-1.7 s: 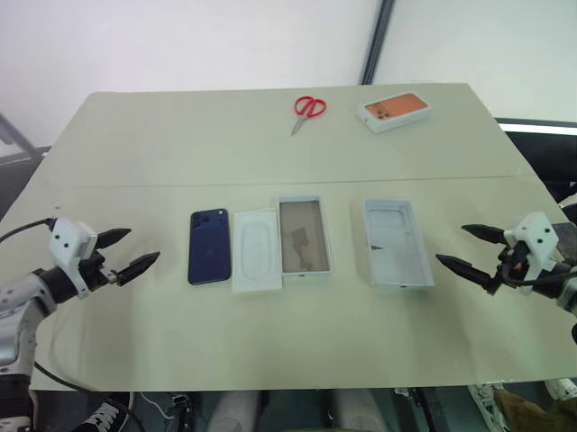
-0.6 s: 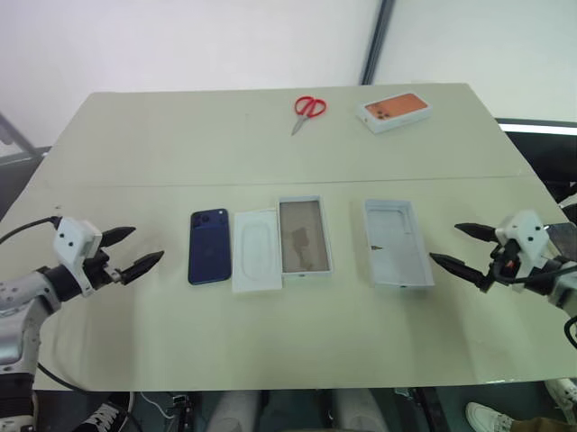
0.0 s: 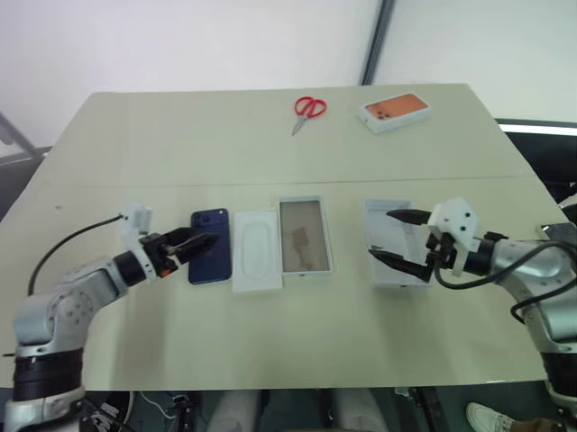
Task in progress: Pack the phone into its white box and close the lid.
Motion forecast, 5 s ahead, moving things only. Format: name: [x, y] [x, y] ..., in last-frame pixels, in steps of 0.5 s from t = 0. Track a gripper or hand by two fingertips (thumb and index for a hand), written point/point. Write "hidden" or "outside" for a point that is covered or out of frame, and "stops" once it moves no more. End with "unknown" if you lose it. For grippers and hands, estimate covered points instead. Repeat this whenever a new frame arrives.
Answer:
white insert tray: [256, 250] [257, 250] [259, 250] [260, 250] [261, 250] [261, 249] [250, 205] [248, 205] [258, 206] [277, 220] [294, 236]
white box base with brown interior: [304, 238] [305, 238] [306, 239] [308, 240] [309, 240] [310, 240] [311, 240] [308, 242] [301, 246] [296, 251] [297, 251]
left gripper: [198, 229]/[218, 236] [226, 237]/[240, 241] [254, 245]/[261, 246] [258, 238]/[265, 237] [259, 237]/[265, 234] [247, 247]/[252, 245] [234, 205]/[237, 204] [233, 204]/[236, 203] [242, 206]/[245, 205] [261, 220]/[265, 218] [282, 233]/[288, 231]
right gripper: [386, 213]/[368, 250] [375, 220]/[360, 258] [364, 227]/[352, 266] [364, 225]/[351, 264] [364, 223]/[350, 261] [364, 221]/[350, 259] [321, 239]/[312, 279] [298, 261]/[293, 284] [290, 273]/[287, 286] [311, 258]/[307, 280] [355, 239]/[348, 260]

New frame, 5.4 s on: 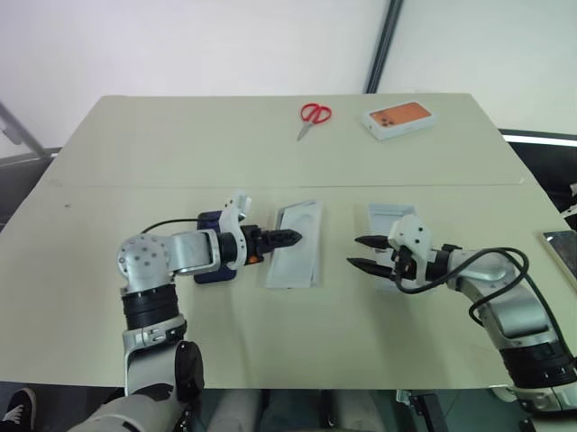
dark blue phone: [215, 247] [212, 247] [210, 249] [208, 249] [208, 249] [208, 249] [207, 251] stops
white box lid with blue phone picture: [400, 247] [396, 246] [394, 246] [392, 246] [392, 246] [392, 246] [390, 245] stops
left gripper: [294, 238]/[302, 236] [278, 200]/[286, 198] [222, 208]/[239, 227] [218, 209]/[233, 234] [220, 203]/[235, 227] [215, 204]/[232, 227] [204, 220]/[218, 233] [193, 236]/[203, 239] [187, 249]/[194, 244] [196, 251]/[203, 245] [201, 253]/[208, 248]
right gripper: [354, 239]/[346, 259] [347, 219]/[337, 237] [292, 221]/[291, 225] [282, 247]/[281, 250] [287, 253]/[286, 256] [290, 246]/[289, 248] [266, 247]/[265, 250] [241, 249]/[241, 252] [224, 249]/[224, 253] [229, 246]/[229, 249] [222, 254]/[222, 258]
human hand: outside outside outside outside outside outside outside outside outside [567, 207]/[555, 207] [531, 199]/[506, 192]

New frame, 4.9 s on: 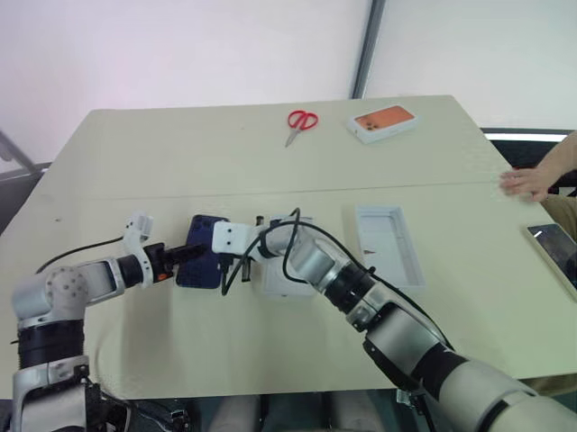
dark blue phone: [203, 252] [201, 252] [205, 248] [207, 247] [210, 239] [217, 240] [217, 240] [220, 235] [224, 227] [228, 228] [235, 231]
white insert tray: [289, 255] [287, 255] [287, 255] [290, 254] [288, 253] [292, 253] [293, 252] [284, 251] [269, 251] stops
white box base with brown interior: [289, 257] [287, 257] [287, 257] [290, 256] [288, 256] [292, 255] [293, 254] [284, 253] [269, 252] stops
left gripper: [200, 253]/[207, 247] [205, 255]/[211, 248] [206, 257]/[211, 253] [211, 254]/[216, 250] [215, 243]/[219, 240] [223, 245]/[226, 242] [223, 245]/[226, 242] [225, 240]/[229, 237] [229, 233]/[233, 229] [234, 234]/[238, 231] [241, 238]/[244, 235]
right gripper: [223, 254]/[223, 257] [221, 256]/[221, 259] [224, 256]/[224, 259] [236, 218]/[234, 228] [280, 265]/[278, 302] [287, 273]/[287, 301] [285, 277]/[285, 295] [275, 278]/[275, 294] [259, 277]/[259, 294] [260, 263]/[258, 289] [279, 234]/[273, 274]
human hand: [534, 200]/[506, 193] [522, 197]/[505, 192] [520, 198]/[504, 191] [527, 199]/[511, 192] [547, 202]/[525, 197] [561, 213]/[533, 220] [570, 233]/[536, 234] [571, 242]/[538, 241] [569, 252]/[545, 248] [570, 251]/[550, 246] [571, 253]/[554, 249]

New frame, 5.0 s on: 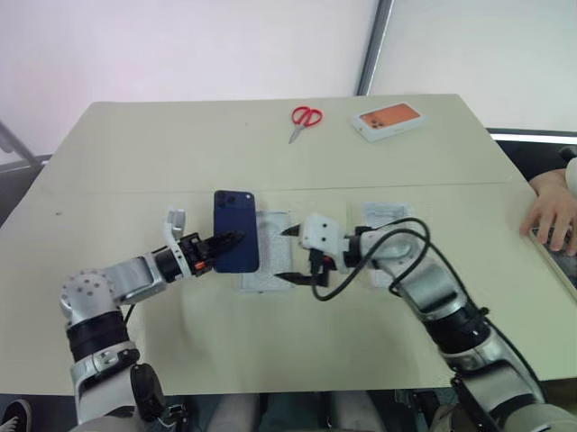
dark blue phone: [235, 231] [257, 247] [257, 247] [260, 247] [263, 248] [262, 249] [262, 249] [263, 249] [320, 251] [338, 248] [339, 249]
white insert tray: [267, 250] [266, 250] [262, 248] [262, 250] [263, 250] [262, 250] [262, 250] [263, 250] [321, 252] [338, 249] [339, 250]
white box base with brown interior: [267, 252] [266, 252] [262, 250] [262, 251] [263, 252] [262, 253] [262, 253] [264, 253] [321, 254] [338, 251] [339, 251]
white box lid with blue phone picture: [395, 246] [393, 248] [393, 248] [393, 248] [393, 248] [391, 248] [391, 247] [394, 247] [403, 249] [416, 253] [416, 253]
left gripper: [241, 238]/[244, 235] [262, 253]/[267, 249] [261, 244]/[268, 239] [257, 248]/[264, 243] [248, 246]/[256, 242] [233, 238]/[241, 235] [212, 231]/[219, 230] [237, 250]/[241, 247] [292, 254]/[295, 252] [312, 244]/[316, 242] [312, 245]/[315, 243]
right gripper: [279, 234]/[273, 274] [320, 220]/[308, 257] [323, 220]/[311, 256] [319, 219]/[307, 254] [316, 219]/[304, 253] [313, 222]/[303, 252] [309, 232]/[304, 246] [295, 246]/[293, 248] [342, 239]/[341, 242] [364, 247]/[363, 250] [365, 247]/[364, 250]
human hand: [571, 253]/[554, 249] [567, 254]/[550, 248] [567, 243]/[533, 243] [572, 246]/[545, 242] [575, 249]/[555, 243] [573, 236]/[553, 229] [574, 219]/[561, 215] [575, 217]/[565, 214] [575, 235]/[569, 229] [575, 222]/[566, 218] [575, 224]/[564, 221]

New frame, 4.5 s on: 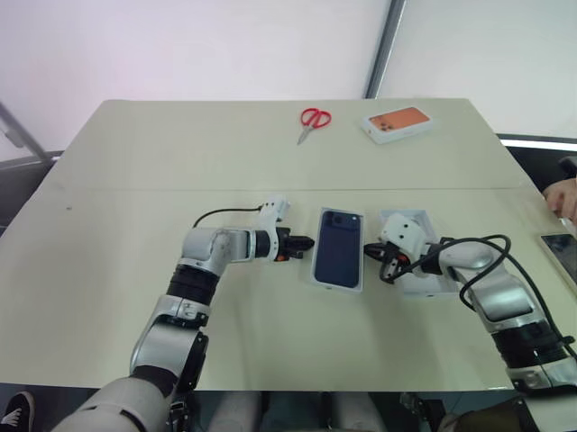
white box lid with blue phone picture: [416, 253] [416, 253] [417, 252] [423, 253] [431, 253] [432, 254] [429, 252] [426, 248] [415, 220] [320, 176] [287, 215]
left gripper: [312, 244]/[316, 242] [312, 245]/[315, 243] [312, 247]/[315, 245] [299, 235]/[304, 236] [271, 214]/[283, 227] [253, 216]/[264, 250] [252, 217]/[261, 253] [250, 218]/[261, 254] [248, 210]/[261, 241] [248, 204]/[265, 231] [252, 211]/[269, 235]
right gripper: [364, 247]/[363, 250] [365, 247]/[364, 250] [365, 247]/[364, 250] [372, 245]/[369, 250] [391, 226]/[378, 242] [415, 239]/[386, 269] [417, 249]/[390, 267] [414, 254]/[407, 260] [404, 227]/[398, 231] [316, 192]/[311, 192] [285, 228]/[281, 228]
human hand: [575, 222]/[566, 218] [575, 224]/[564, 221] [575, 226]/[562, 224] [574, 229]/[560, 225] [573, 222]/[558, 218] [568, 244]/[542, 243] [569, 247]/[544, 251] [563, 244]/[539, 248] [564, 244]/[542, 246] [565, 241]/[540, 242] [559, 237]/[535, 241]

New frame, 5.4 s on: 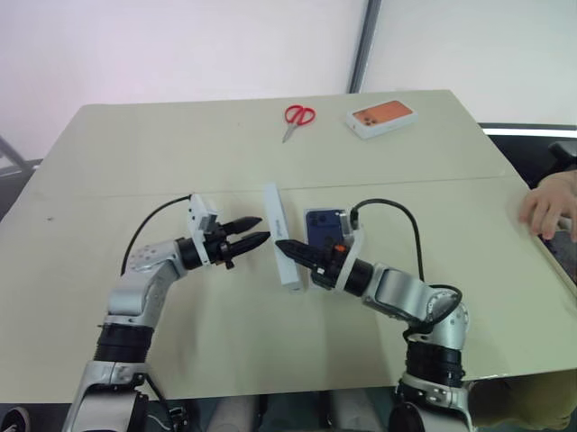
white box base with brown interior: [331, 249] [334, 250] [337, 250] [338, 250] [339, 250] [340, 250] [340, 250] [342, 250] [346, 250] stops
white box lid with blue phone picture: [283, 238] [302, 240] [320, 243] [327, 249] [329, 252] [330, 256] [327, 255] [331, 253] [344, 246] [349, 246] [350, 246]
left gripper: [262, 219]/[270, 234] [286, 223]/[292, 232] [309, 227]/[313, 230] [321, 231]/[324, 233] [317, 240]/[320, 242] [314, 248]/[316, 251] [298, 253]/[302, 255] [296, 256]/[299, 257] [311, 244]/[314, 246] [317, 241]/[320, 242] [316, 196]/[320, 197]
right gripper: [279, 243]/[275, 242] [320, 230]/[316, 228] [361, 217]/[356, 214] [374, 223]/[370, 222] [366, 233]/[362, 234] [357, 243]/[354, 246] [359, 242]/[356, 245] [363, 239]/[360, 242] [371, 238]/[369, 241] [375, 242]/[373, 245] [389, 211]/[387, 213]
human hand: [573, 240]/[547, 239] [573, 237]/[548, 241] [573, 235]/[548, 243] [574, 243]/[547, 244] [574, 245]/[547, 246] [574, 247]/[547, 248] [574, 249]/[550, 242] [571, 247]/[554, 234] [575, 232]/[560, 221] stops

